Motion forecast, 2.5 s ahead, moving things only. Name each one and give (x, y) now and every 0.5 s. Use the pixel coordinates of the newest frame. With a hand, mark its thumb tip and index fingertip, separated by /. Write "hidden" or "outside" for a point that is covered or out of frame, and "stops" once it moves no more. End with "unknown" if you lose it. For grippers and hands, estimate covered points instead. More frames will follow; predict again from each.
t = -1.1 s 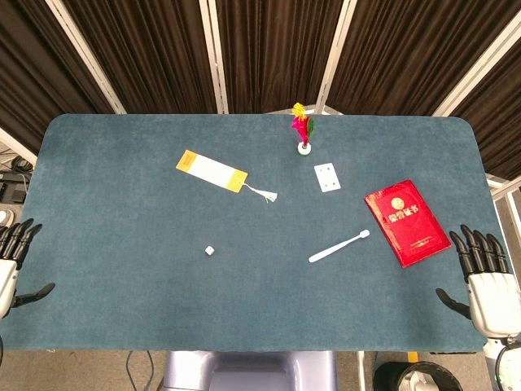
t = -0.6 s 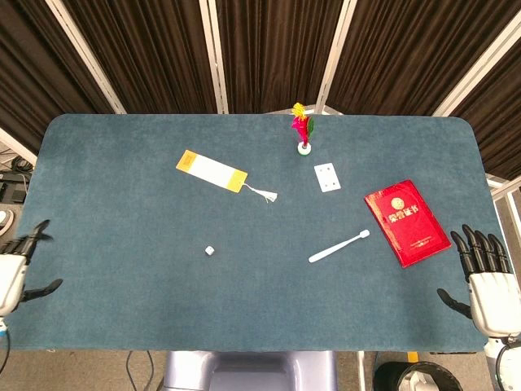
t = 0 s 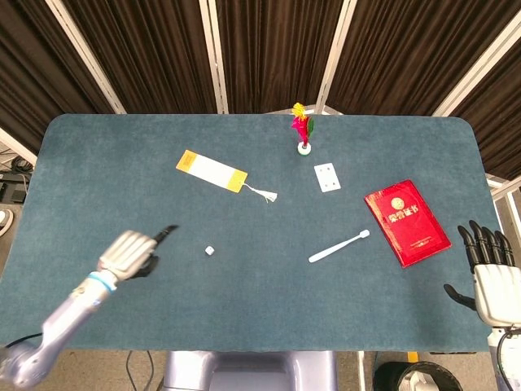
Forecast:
left robot hand: (155, 258)/(177, 226) (190, 275)/(213, 248) (187, 275)/(207, 247) (183, 275)/(203, 247) (162, 269)/(176, 234) (127, 256)/(128, 201)

